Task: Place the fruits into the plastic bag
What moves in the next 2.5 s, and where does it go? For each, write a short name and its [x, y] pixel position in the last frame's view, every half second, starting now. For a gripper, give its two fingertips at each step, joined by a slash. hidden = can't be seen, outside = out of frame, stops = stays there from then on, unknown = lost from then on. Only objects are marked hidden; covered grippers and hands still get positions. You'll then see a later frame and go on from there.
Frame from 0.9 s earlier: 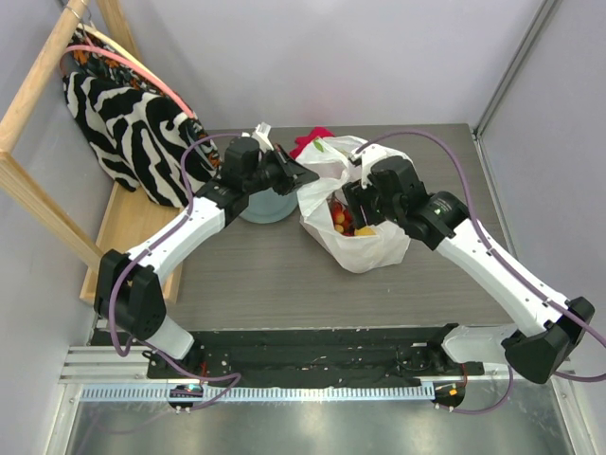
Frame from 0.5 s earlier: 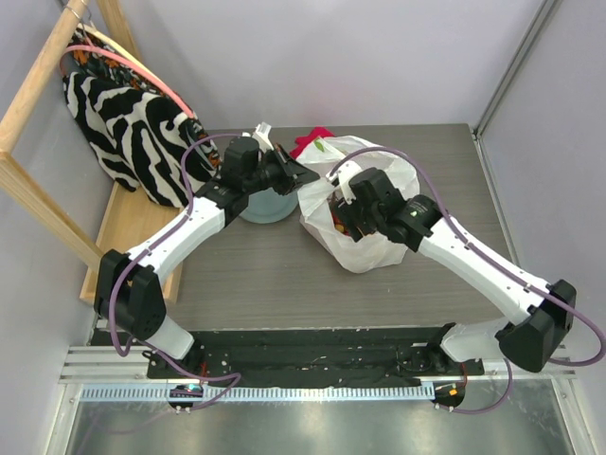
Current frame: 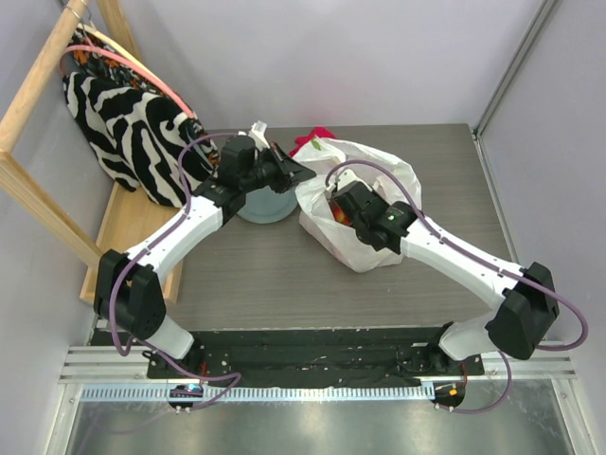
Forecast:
white plastic bag: [359, 204] [360, 187] [354, 208] [351, 223] stops
robot's left gripper: [313, 173]/[313, 173] [318, 144]/[318, 144] [315, 178]/[316, 177] [272, 174]/[299, 168] [208, 186]/[240, 174] [180, 198]/[215, 183]
robot's right gripper: [386, 211]/[387, 210] [419, 150]/[419, 150] [402, 204]/[403, 203] [376, 184]/[414, 176] [427, 152]/[463, 162] [443, 174]/[478, 189]

